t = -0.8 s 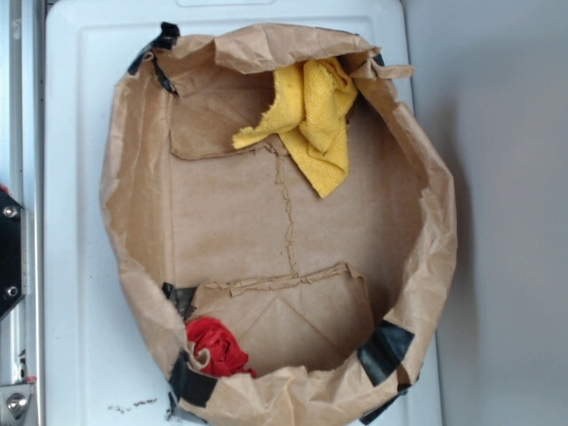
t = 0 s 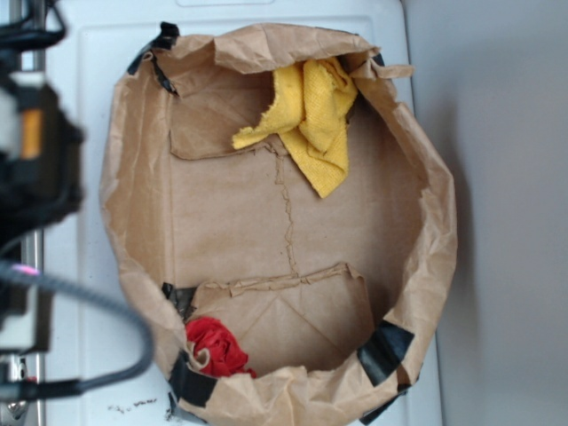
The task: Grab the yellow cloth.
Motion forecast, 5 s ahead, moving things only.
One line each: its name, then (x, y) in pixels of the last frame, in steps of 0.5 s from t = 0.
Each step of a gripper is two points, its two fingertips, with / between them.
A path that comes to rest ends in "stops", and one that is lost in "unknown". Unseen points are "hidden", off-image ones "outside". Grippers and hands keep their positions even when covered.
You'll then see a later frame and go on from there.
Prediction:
yellow cloth: (309, 120) (309, 120) (309, 120) (309, 120) (309, 120) (312, 123) (312, 123) (312, 123) (312, 123) (311, 124) (319, 130)
brown paper bag: (278, 226) (278, 226) (278, 226) (278, 226) (278, 226) (277, 228) (275, 230) (277, 227) (280, 225) (282, 222) (291, 222)
black robot gripper: (49, 129)/(44, 297) (73, 135)/(76, 288) (98, 142)/(108, 280) (213, 124)/(246, 220) (293, 122)/(331, 193) (317, 146)/(352, 207) (327, 144)/(359, 197) (313, 116)/(348, 181) (294, 102)/(333, 169) (288, 96)/(331, 160) (325, 108)/(361, 162)

